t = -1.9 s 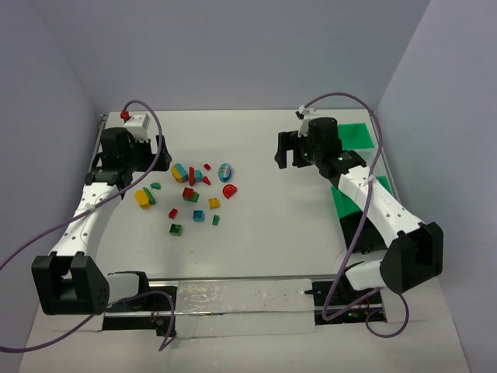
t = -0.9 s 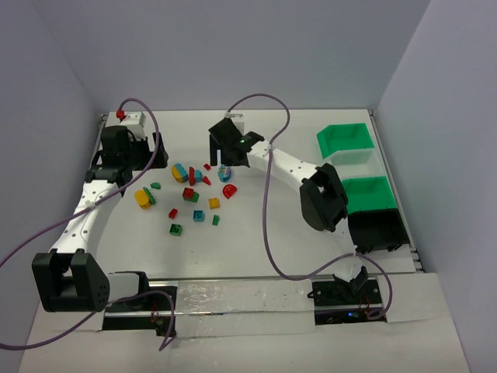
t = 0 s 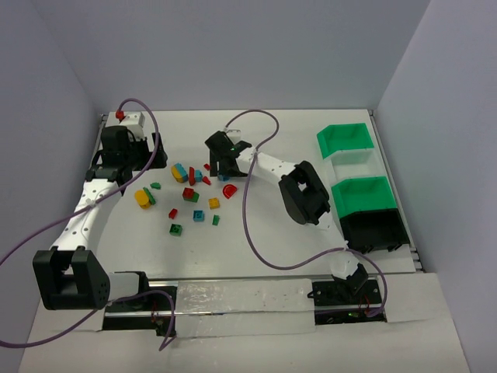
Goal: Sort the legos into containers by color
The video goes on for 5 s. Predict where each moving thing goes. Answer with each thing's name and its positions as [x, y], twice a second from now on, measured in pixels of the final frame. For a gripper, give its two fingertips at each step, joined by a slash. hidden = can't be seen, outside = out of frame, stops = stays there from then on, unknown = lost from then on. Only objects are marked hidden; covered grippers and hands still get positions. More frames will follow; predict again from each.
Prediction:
oval blue printed lego: [224, 172] [234, 172] hidden hidden hidden [335, 145] hidden [333, 146] stops
robot's left gripper: [141, 158]/[166, 156] [141, 158]/[166, 156] [146, 158]/[170, 158] [150, 158]/[174, 159] [152, 155]/[176, 156] [153, 155]/[176, 157] [154, 156]/[177, 157] [138, 150]/[158, 148] [144, 150]/[162, 149] stops
robot's right gripper: [219, 174]/[241, 174] [229, 174]/[244, 174] [242, 170]/[253, 169] [269, 145]/[280, 144] [335, 133]/[346, 136] [338, 131]/[353, 136] [325, 133]/[348, 140] [226, 210]/[237, 190] [202, 232]/[205, 211] [192, 227]/[194, 206] [195, 226]/[196, 211]

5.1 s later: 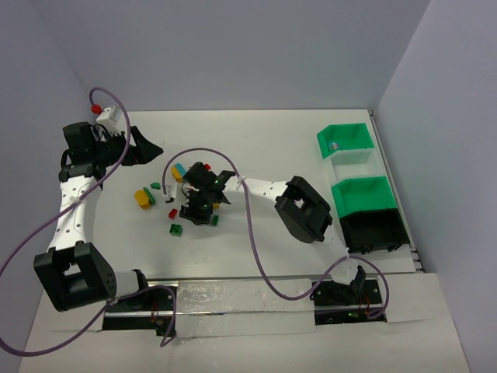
square blue lego: [199, 216] hidden [249, 144] hidden hidden [347, 142] stops
robot's left gripper: [144, 150]/[162, 149] [144, 150]/[162, 149] [152, 151]/[172, 151] [159, 152]/[180, 153] [158, 154]/[180, 155] [159, 154]/[181, 156] [182, 153]/[199, 161] [192, 166]/[211, 170] [189, 175]/[207, 175] [188, 177]/[204, 177] [188, 174]/[201, 174]
robot's right gripper: [196, 225]/[196, 212] [200, 223]/[201, 215] [267, 135]/[273, 130] [336, 125]/[345, 124] [344, 133]/[353, 133] [338, 136]/[359, 136] [323, 117]/[347, 117] [316, 128]/[340, 128] [314, 133]/[337, 133] [312, 136]/[335, 137] [311, 138]/[334, 138]

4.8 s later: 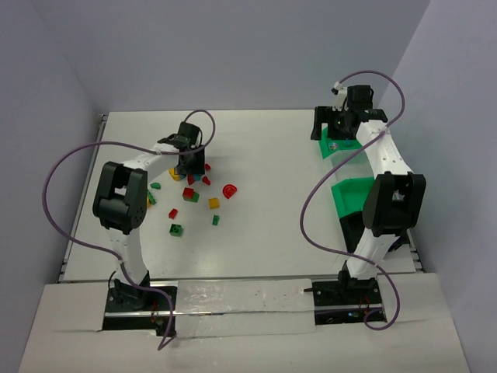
small blue lego: [197, 176] [197, 176] hidden [218, 167] [223, 168] hidden hidden hidden hidden hidden [234, 197]
long curved red lego: [190, 176] [191, 176] hidden [214, 159] [218, 160] [221, 161] [224, 161] [226, 162] [223, 167] [225, 180] [228, 192]
robot's left gripper: [186, 174]/[201, 174] [190, 176]/[201, 176] [194, 173]/[205, 175] [206, 158]/[215, 168] [218, 162]/[227, 173] [219, 163]/[228, 173] [221, 163]/[230, 173] [222, 164]/[231, 174] [216, 159]/[235, 178] [193, 144]/[210, 158] [215, 176]/[219, 188]
robot's right gripper: [311, 138]/[334, 138] [303, 139]/[326, 138] [274, 152]/[290, 156] [242, 150]/[255, 151] [224, 165]/[237, 163] [224, 169]/[234, 166] [222, 169]/[232, 167] [223, 171]/[229, 171] [221, 176]/[226, 175] [231, 189]/[234, 187] [233, 194]/[235, 190]

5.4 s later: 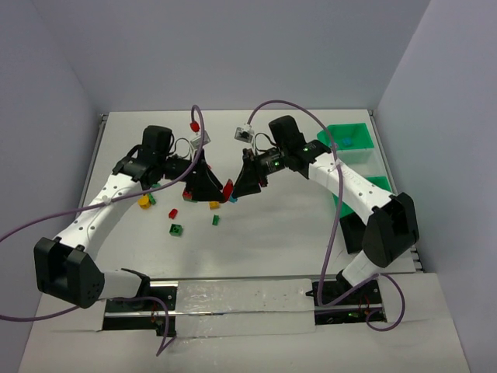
small blue lego: [233, 197] [231, 202] [247, 193] [287, 166] hidden [353, 141] hidden hidden hidden [353, 141] [353, 141]
long curved red lego: [227, 191] [224, 197] [221, 191] [211, 169] [209, 159] [210, 159] [210, 151] hidden hidden hidden [216, 141]
robot's left gripper: [223, 187]/[226, 198] [228, 190]/[229, 194] [222, 184]/[223, 188] [212, 158]/[217, 162] [208, 152]/[214, 155] [209, 151]/[215, 154] [210, 146]/[215, 145] [207, 144]/[212, 140] [210, 143]/[214, 138] [215, 144]/[218, 138] [201, 148]/[212, 131]
robot's right gripper: [232, 195]/[232, 190] [230, 199]/[230, 194] [240, 196]/[240, 191] [303, 146]/[310, 143] [339, 126]/[348, 126] [336, 129]/[354, 130] [295, 122]/[313, 119] [228, 147]/[245, 141] [213, 155]/[230, 149] [212, 149]/[220, 146] [226, 151]/[232, 149]

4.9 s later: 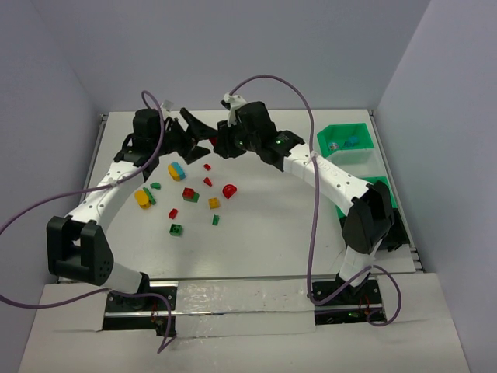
long curved red lego: [216, 141] hidden [355, 161] [363, 172] [354, 172] [354, 172] [354, 172] [354, 172] [354, 172] hidden [354, 172]
curved yellow lego: [174, 173] [174, 173] [174, 173] [174, 173] [174, 173] [175, 173] [177, 173] [179, 173] hidden [216, 160] [219, 160]
long blue lego: [179, 170] [179, 170] [179, 170] [179, 170] [179, 170] [180, 170] [182, 171] [185, 172] hidden [223, 162] [225, 162]
robot's left gripper: [210, 149]/[219, 133] [167, 130]/[187, 119] [157, 137]/[181, 132] [154, 142]/[179, 138] [153, 157]/[176, 150] [162, 178]/[182, 171] [168, 176]/[185, 170] [176, 176]/[187, 173] [190, 152]/[203, 154] [215, 164]/[226, 172] [218, 163]/[229, 172]
robot's right gripper: [215, 148]/[221, 146] [318, 150]/[324, 150] [352, 165]/[359, 165] [349, 162]/[365, 162] [335, 147]/[359, 147] [309, 147]/[333, 145] [303, 146]/[327, 143] [293, 141]/[315, 140] [261, 149]/[277, 149] [228, 158]/[241, 153] [222, 166]/[232, 161]

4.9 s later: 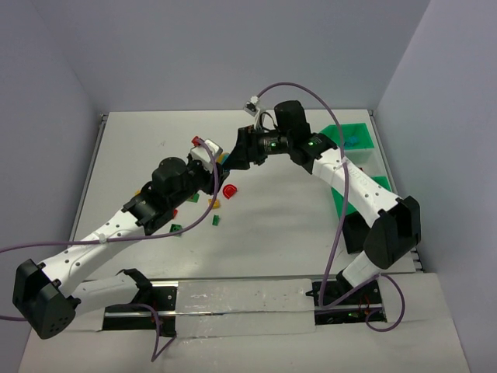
curved yellow lego: [219, 160] [221, 162] [231, 165] [252, 173] [250, 186] [243, 190] [242, 191] [241, 191] [224, 178] [210, 164] [211, 155]
long blue lego: [225, 162] [227, 163] [237, 167] [258, 175] [256, 188] [249, 192] [248, 192] [248, 193] [250, 188] [299, 152] [337, 125]
robot's left gripper: [218, 163]/[229, 172] [219, 164]/[231, 173] [214, 160]/[235, 178] [208, 159]/[221, 169] [225, 165]/[228, 173] [238, 182]/[239, 190] [241, 183]/[241, 191] [242, 185]/[242, 189] [222, 171]/[223, 174] [207, 160]/[210, 163] [208, 149]/[213, 152]
robot's right gripper: [222, 166]/[233, 161] [225, 166]/[229, 164] [234, 168]/[238, 165] [261, 176]/[264, 172] [254, 195]/[254, 189] [249, 193]/[249, 187] [248, 192]/[248, 187] [248, 193]/[248, 188] [252, 189]/[252, 183] [296, 155]/[301, 152] [336, 119]/[345, 119]

